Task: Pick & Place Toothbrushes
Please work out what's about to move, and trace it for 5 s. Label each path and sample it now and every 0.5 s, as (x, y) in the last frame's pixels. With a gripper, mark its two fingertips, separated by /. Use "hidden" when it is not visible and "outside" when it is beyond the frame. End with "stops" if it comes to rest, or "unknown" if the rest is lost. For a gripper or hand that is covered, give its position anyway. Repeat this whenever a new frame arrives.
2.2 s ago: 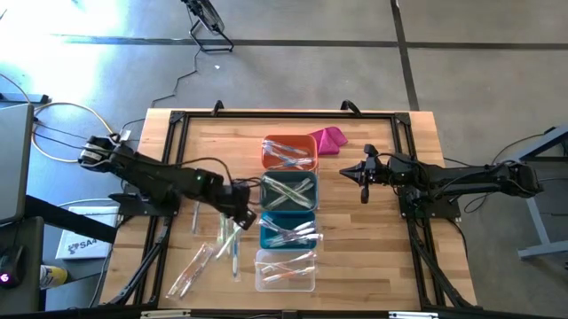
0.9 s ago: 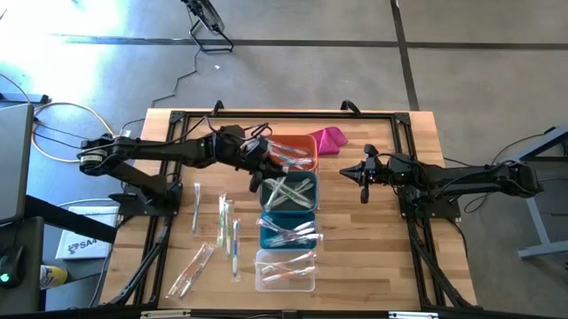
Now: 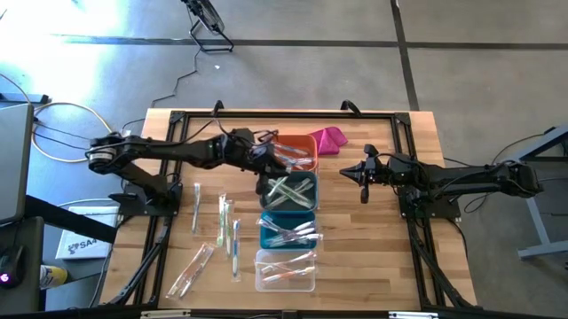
wrapped green toothbrush: (283, 179) (284, 180) (287, 185) (285, 184) (285, 184) (287, 191) stops
robot's left gripper: (289, 170)/(289, 173) (290, 173)/(290, 176) (293, 182)/(293, 185) (293, 179)/(293, 184) (293, 174)/(293, 183) (292, 169)/(293, 179) (288, 173)/(289, 182) (267, 198)/(268, 202) (228, 211)/(230, 213) (203, 205)/(205, 207) (194, 206)/(199, 209)

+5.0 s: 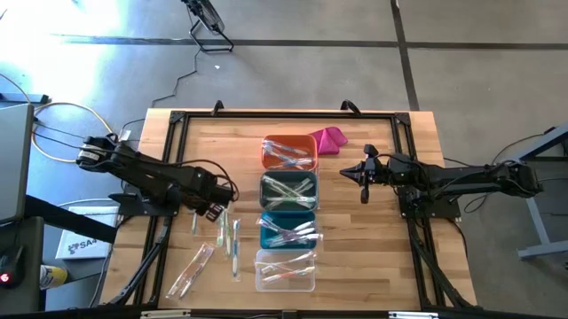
wrapped gray toothbrush: (196, 208) (196, 208) (196, 208) (196, 208) (196, 209) (197, 209) (198, 210) (199, 211) (199, 211) (200, 210) (209, 207)
robot's left gripper: (194, 206)/(199, 209) (189, 206)/(199, 211) (192, 205)/(201, 210) (192, 206)/(201, 211) (193, 208)/(202, 213) (196, 210)/(202, 213) (199, 210)/(202, 212) (201, 210)/(202, 211) (201, 210)/(201, 210) (201, 210)/(201, 210) (210, 205)/(210, 205)

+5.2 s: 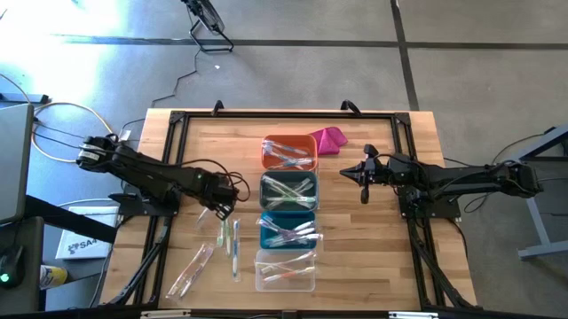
wrapped gray toothbrush: (212, 206) (219, 183) (245, 166) (262, 155) (275, 147) (279, 149) (285, 148) (284, 146) (287, 149) (291, 152) (292, 157)
robot's left gripper: (215, 201)/(215, 201) (224, 180)/(224, 181) (250, 168)/(250, 168) (267, 149)/(267, 150) (280, 145)/(280, 145) (283, 146)/(283, 147) (288, 146)/(288, 146) (283, 150)/(283, 150) (283, 152)/(284, 154) (282, 148)/(285, 155) (277, 152)/(281, 159)

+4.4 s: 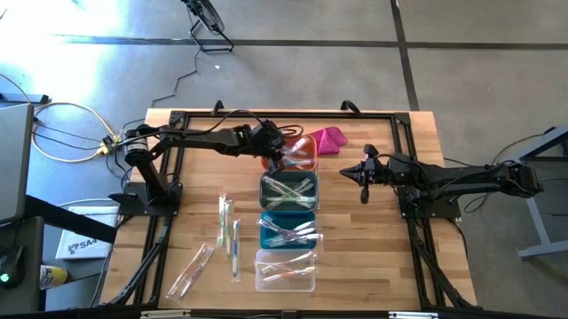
robot's left gripper: (282, 148)/(284, 155) (279, 150)/(282, 157) (281, 161)/(282, 164) (268, 170)/(268, 170) (248, 205)/(248, 205) (242, 220)/(242, 221) (227, 210)/(228, 211) (238, 217)/(238, 217) (232, 208)/(232, 208) (219, 190)/(219, 190) (213, 208)/(213, 208)

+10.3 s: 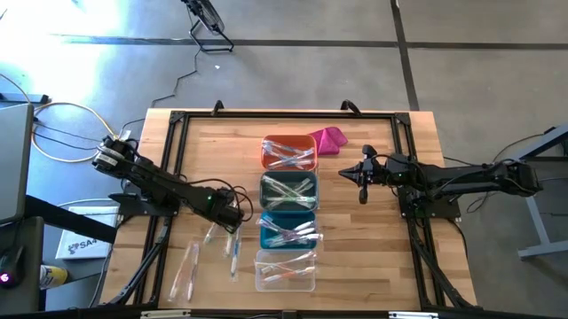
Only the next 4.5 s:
wrapped green toothbrush: (217, 220) (217, 219) (217, 210) (241, 193) (268, 183) (283, 183) (288, 187) stops
robot's left gripper: (222, 214)/(223, 215) (222, 213)/(223, 214) (222, 200)/(223, 201) (250, 184)/(250, 185) (270, 172)/(271, 173) (288, 178)/(288, 179) (292, 184)/(292, 185) (292, 185)/(293, 186) (294, 188)/(294, 189) (295, 190)/(295, 191)

